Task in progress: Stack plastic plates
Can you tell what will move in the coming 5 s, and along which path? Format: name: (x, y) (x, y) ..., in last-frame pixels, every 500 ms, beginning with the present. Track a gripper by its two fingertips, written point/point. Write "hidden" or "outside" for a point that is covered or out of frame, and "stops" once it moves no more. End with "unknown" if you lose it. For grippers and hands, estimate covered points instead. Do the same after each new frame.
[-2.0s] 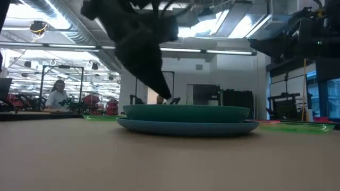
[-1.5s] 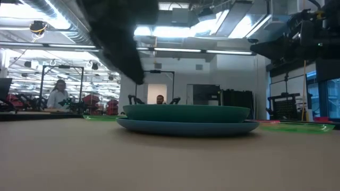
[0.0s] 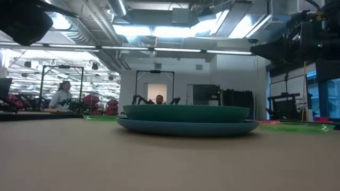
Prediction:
translucent green plastic plate: hidden hidden hidden hidden (35, 91) (109, 59) (164, 71) (183, 94) hidden hidden hidden
robot's left gripper: outside outside outside outside (10, 75)/(10, 75) (106, 36)/(106, 36) (163, 65)/(163, 65) (170, 95)/(170, 95) (172, 71)/(172, 70) (141, 61)/(142, 60) (104, 97)/(106, 98)
robot's right gripper: (251, 53)/(251, 53) (251, 54)/(251, 54) (250, 55)/(250, 55) (250, 55)/(250, 55) (250, 55)/(250, 55) (250, 55)/(250, 55) (250, 55)/(250, 55) (250, 55)/(250, 55) (250, 58)/(250, 58) (250, 58)/(250, 60) (250, 58)/(249, 61)

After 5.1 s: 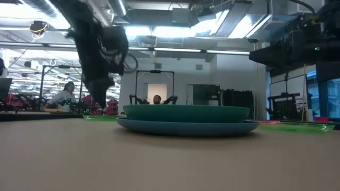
translucent green plastic plate: (104, 118) (103, 118) (114, 112) (168, 83) (194, 67) hidden hidden hidden hidden hidden hidden
translucent green plastic plate: (296, 127) (296, 127) (296, 127) (296, 127) (296, 127) (296, 127) (296, 127) (296, 127) (277, 121) (228, 101) (192, 88)
robot's left gripper: (102, 105)/(104, 107) (107, 120)/(109, 122) (116, 113)/(116, 113) (171, 62)/(171, 62) (185, 64)/(185, 64) (172, 91)/(171, 92) (184, 66)/(184, 64) (182, 62)/(183, 59) (183, 59)/(182, 56) (156, 50)/(155, 47) (129, 56)/(129, 53)
robot's right gripper: (250, 58)/(249, 61) (250, 61)/(249, 63) (250, 64)/(250, 66) (250, 64)/(250, 66) (252, 61)/(250, 67) (257, 67)/(253, 74) (263, 90)/(259, 95) (276, 129)/(272, 126) (268, 131)/(267, 130) (229, 84)/(229, 84) (194, 85)/(194, 85)

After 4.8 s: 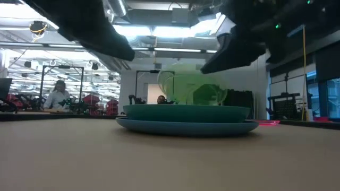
translucent pink plastic plate: (260, 123) (260, 123) (260, 123) (260, 123) (266, 123) (249, 118) (224, 111) (198, 104) (187, 107) hidden hidden
robot's left gripper: (135, 57)/(135, 55) (130, 56)/(130, 53) (130, 56)/(130, 53) (131, 55)/(131, 52) (131, 55)/(131, 53) (131, 55)/(131, 53) (130, 56)/(130, 53) (131, 56)/(131, 53) (131, 55)/(131, 52) (155, 46)/(156, 44) (137, 55)/(137, 55)
robot's right gripper: (204, 73)/(204, 73) (194, 96)/(193, 94) (226, 78)/(226, 76) (244, 115)/(247, 112) (246, 124)/(248, 123) (241, 121)/(241, 121) (212, 89)/(212, 89) (197, 72)/(197, 72) (197, 96)/(194, 96) (232, 44)/(223, 48) (247, 69)/(247, 69)

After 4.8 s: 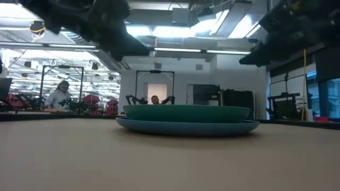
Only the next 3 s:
robot's left gripper: (150, 54)/(150, 54) (118, 56)/(118, 56) (103, 51)/(103, 51) (98, 46)/(98, 46) (91, 46)/(91, 46) stops
robot's right gripper: (244, 61)/(241, 63) (253, 70)/(252, 70) (263, 65)/(263, 65) stops

